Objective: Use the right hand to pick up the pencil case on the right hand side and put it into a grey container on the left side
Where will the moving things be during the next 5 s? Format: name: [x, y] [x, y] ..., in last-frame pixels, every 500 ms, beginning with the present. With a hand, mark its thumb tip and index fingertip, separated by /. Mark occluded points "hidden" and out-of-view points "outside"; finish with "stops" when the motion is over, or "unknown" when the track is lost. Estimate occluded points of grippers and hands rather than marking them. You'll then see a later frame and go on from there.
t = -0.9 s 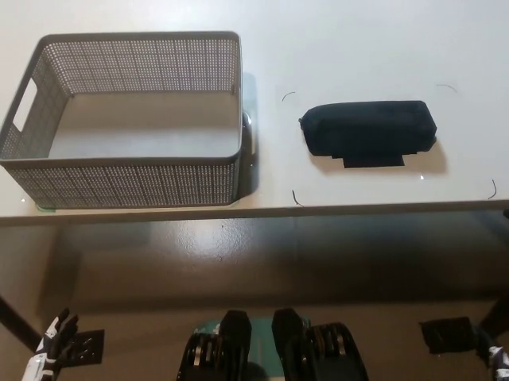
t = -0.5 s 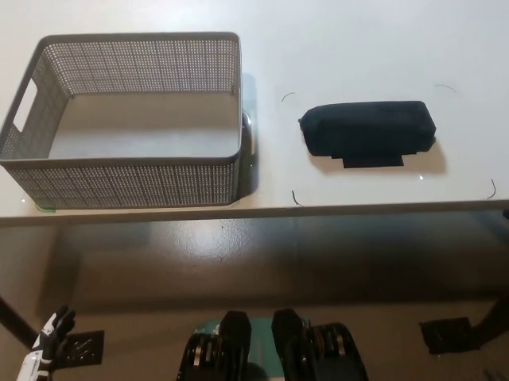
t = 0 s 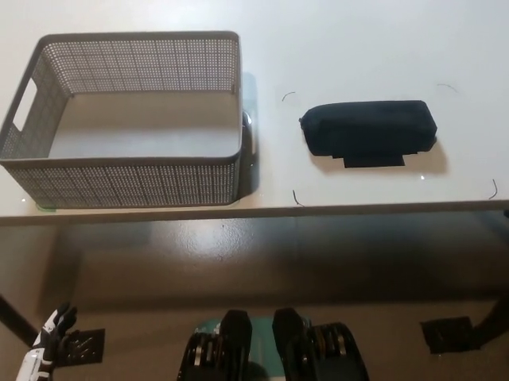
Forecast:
black pencil case: [368, 128] [368, 128] [368, 128] [368, 128] [368, 128] [368, 128] [368, 128] [368, 128] [365, 130] [364, 126] [362, 117]
left robot hand: [64, 338]/[67, 304] [67, 341]/[72, 307] [72, 348]/[79, 313] [80, 347]/[88, 313] [87, 347]/[98, 314] [88, 346]/[100, 314] [91, 347]/[105, 314] [101, 344]/[118, 314] [112, 340]/[132, 306] [119, 337]/[140, 301] [124, 337]/[145, 303]
right robot hand: outside [451, 184]/[483, 89] [383, 153]/[393, 75] [375, 161]/[391, 106] [360, 156]/[368, 103] [358, 143]/[365, 87] [358, 132]/[366, 78] [370, 148]/[376, 102] [363, 155]/[373, 108] [362, 154]/[368, 104] [361, 145]/[365, 96]

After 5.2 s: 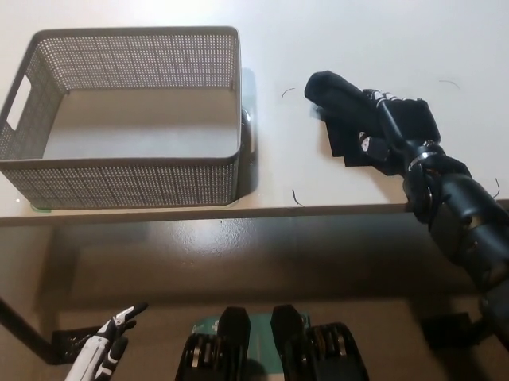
black pencil case: [360, 113] [328, 60] [249, 10] [153, 16] [147, 72] [132, 130] [115, 145] stops
left robot hand: [126, 338]/[147, 305] [126, 342]/[147, 311] [128, 348]/[151, 321] [141, 354]/[166, 331] [152, 352]/[175, 330] [163, 346]/[186, 321] [169, 343]/[192, 319] [171, 346]/[193, 324] [171, 353]/[191, 329] [155, 349]/[171, 323] [99, 336]/[101, 307]
right robot hand: [360, 141]/[364, 94] [330, 88]/[340, 44] [256, 42]/[273, 0] [161, 43]/[170, 5] [167, 89]/[171, 25] [180, 113]/[192, 32] [214, 103]/[237, 22] [264, 110]/[299, 35] [357, 213]/[392, 161] [442, 333]/[468, 303] [465, 367]/[476, 345]

